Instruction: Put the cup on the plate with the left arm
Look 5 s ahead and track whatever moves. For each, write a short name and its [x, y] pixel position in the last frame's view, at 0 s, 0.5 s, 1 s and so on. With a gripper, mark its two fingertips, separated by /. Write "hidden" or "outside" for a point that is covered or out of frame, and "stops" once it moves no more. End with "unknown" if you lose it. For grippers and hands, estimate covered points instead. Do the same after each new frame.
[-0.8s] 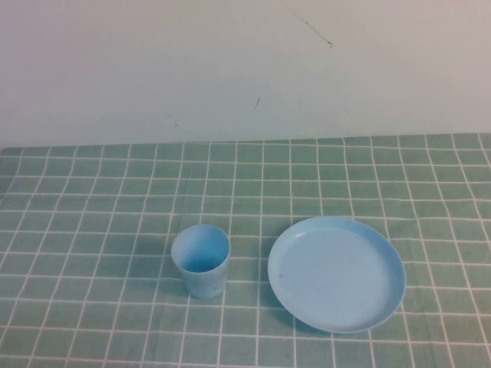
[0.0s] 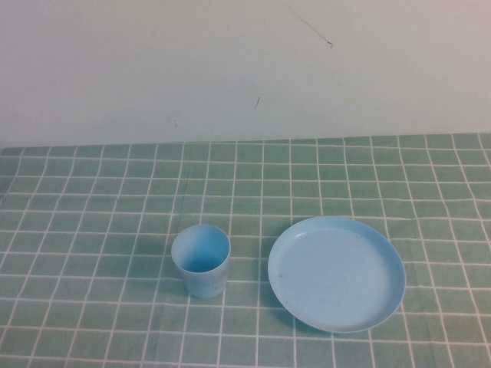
light blue cup: [201, 261] [201, 261] [201, 261] [201, 261] [201, 261] [201, 261] [201, 261] [215, 244] [238, 217] [282, 212] [327, 241]
robot's left gripper: outside outside outside outside outside outside [98, 220]/[126, 209] [153, 237]/[187, 236] [186, 238]/[187, 238] [293, 166]/[294, 166] [306, 228]/[311, 230]

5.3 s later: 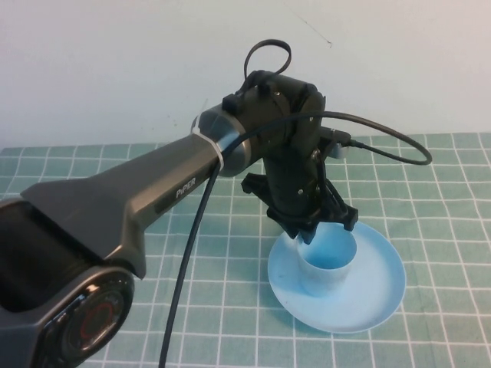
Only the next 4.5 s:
robot's left gripper: [306, 224]/[316, 227] [349, 70]/[359, 71] [476, 74]/[476, 75] [416, 34]/[416, 34] outside outside outside outside stops

